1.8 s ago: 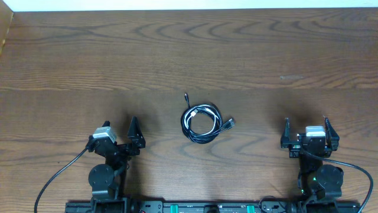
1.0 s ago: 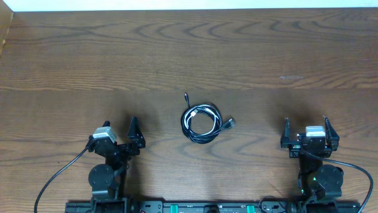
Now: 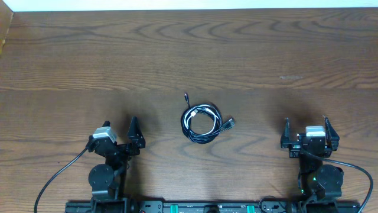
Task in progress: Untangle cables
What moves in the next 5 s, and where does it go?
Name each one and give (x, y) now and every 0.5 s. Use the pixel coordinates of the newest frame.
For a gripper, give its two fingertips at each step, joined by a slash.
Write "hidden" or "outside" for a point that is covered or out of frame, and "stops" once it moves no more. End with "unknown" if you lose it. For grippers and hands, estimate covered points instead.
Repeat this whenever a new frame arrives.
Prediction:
robot's left gripper: (109, 119)/(136, 117) (109, 119)/(136, 117) (110, 118)/(136, 116) (101, 75)/(133, 77) (128, 70)/(156, 77) (81, 86)/(115, 80) stops
robot's right gripper: (288, 121)/(324, 119) (288, 121)/(323, 119) (287, 116)/(324, 114) (292, 96)/(330, 92) (265, 86)/(296, 86) (240, 104)/(271, 95) (196, 111)/(222, 98) (186, 135)/(205, 126) (193, 142)/(207, 133) (187, 135)/(197, 129) (185, 133)/(193, 128)

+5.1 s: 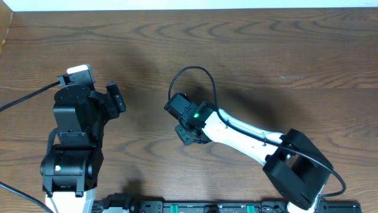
long black cable: (202, 123) (202, 123) (202, 123) (200, 123) (198, 122) (195, 122) (191, 122) stops
short black cable: (204, 125) (204, 125) (204, 125) (202, 125) (200, 124) (197, 124) (192, 125) (191, 127) stops
robot's right gripper: (186, 134)/(194, 129) (186, 134)/(194, 129) (187, 134)/(192, 131) (189, 132)/(189, 132) (191, 133)/(191, 133) (191, 127)/(191, 127) (203, 108)/(203, 108) (193, 127)/(219, 115) (170, 124)/(188, 116) (166, 113)/(179, 115) (167, 117)/(175, 119)

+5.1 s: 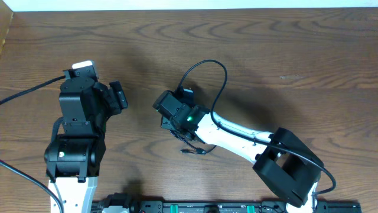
long black cable: (190, 122) (190, 122) (192, 121) (194, 119) (196, 119) stops
short black cable: (192, 130) (192, 130) (194, 127) (197, 124) stops
robot's right gripper: (168, 117)/(175, 119) (171, 121)/(178, 122) (174, 121)/(175, 121) (175, 120)/(175, 120) (181, 122)/(181, 122) (180, 123)/(188, 121) (182, 128)/(188, 126) (179, 127)/(188, 124) (179, 129)/(188, 126) (179, 128)/(186, 126) (182, 129)/(182, 129)

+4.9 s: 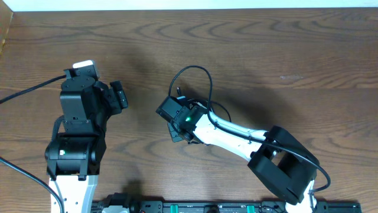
robot's left gripper: (84, 86)/(116, 80) (84, 86)/(116, 80) (84, 86)/(116, 80) (86, 85)/(118, 80) (90, 86)/(120, 80) (89, 86)/(120, 80) (89, 86)/(120, 80) (89, 86)/(120, 80) (94, 85)/(125, 80) stops
robot's right gripper: (181, 129)/(183, 128) (183, 132)/(183, 132) (179, 110)/(179, 110) (174, 118)/(189, 110) (173, 131)/(183, 127) (173, 133)/(182, 129) (177, 130)/(177, 130) (178, 132)/(178, 132) (174, 121)/(176, 119) (174, 127)/(184, 122) (174, 129)/(183, 125)

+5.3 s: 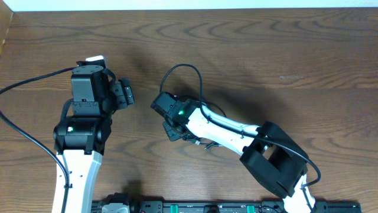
white cable: (193, 120) (186, 120) (175, 122) (164, 133) (163, 133) (163, 133) (165, 132) (167, 119) (170, 63) (179, 51) (193, 69)
long black cable: (196, 121) (190, 122) (180, 125) (170, 135) (169, 135) (169, 135) (170, 134) (172, 122) (175, 64) (182, 53) (192, 72)
short black cable: (196, 124) (190, 124) (179, 128) (169, 141) (168, 140) (168, 140) (169, 140) (171, 128) (173, 75) (178, 60) (185, 70)
robot's left gripper: (94, 84)/(124, 80) (94, 84)/(125, 80) (103, 83)/(133, 80) (107, 83)/(134, 82) (64, 93)/(92, 81) (64, 93)/(92, 81) (65, 93)/(93, 81) (66, 93)/(94, 81) (93, 85)/(120, 77) (99, 83)/(126, 77) (149, 66)/(166, 71)
robot's right gripper: (177, 129)/(180, 128) (184, 134)/(184, 134) (178, 107)/(178, 107) (183, 104)/(192, 100) (177, 137)/(192, 126) (176, 140)/(189, 129) (169, 129)/(175, 124) (186, 123)/(186, 123) (197, 32)/(197, 32) (191, 75)/(191, 75) (190, 43)/(190, 43)

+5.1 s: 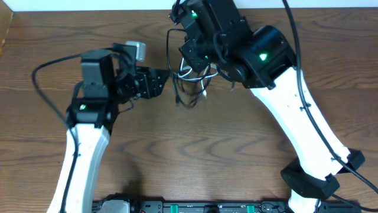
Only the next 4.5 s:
white cable: (196, 72) (211, 70) (209, 60) (208, 51) (247, 50) (238, 53) (225, 80) (226, 109) stops
long black cable: (194, 76) (216, 84) (208, 82) (200, 80) (188, 86) (196, 97) (200, 111) (207, 122) stops
short black cable: (187, 72) (201, 79) (186, 75) (170, 70) (139, 72) (152, 89) (167, 102) (172, 100) (158, 101) (156, 101)
robot's left gripper: (155, 66)/(172, 71) (183, 62)/(199, 71) (202, 65)/(203, 65) (136, 60)/(137, 60) (70, 78)/(71, 78) (90, 70)/(91, 70) (141, 62)/(159, 62) (127, 64)/(153, 63) (79, 64)/(112, 58) (64, 63)/(102, 54)
robot's right gripper: (189, 40)/(189, 40) (188, 33)/(188, 33) (203, 30)/(203, 30) (245, 26)/(245, 26) (338, 16)/(338, 16) (303, 9)/(303, 9) (228, 44)/(260, 28) (233, 67)/(271, 49) (227, 71)/(261, 72) (228, 103)/(258, 104)

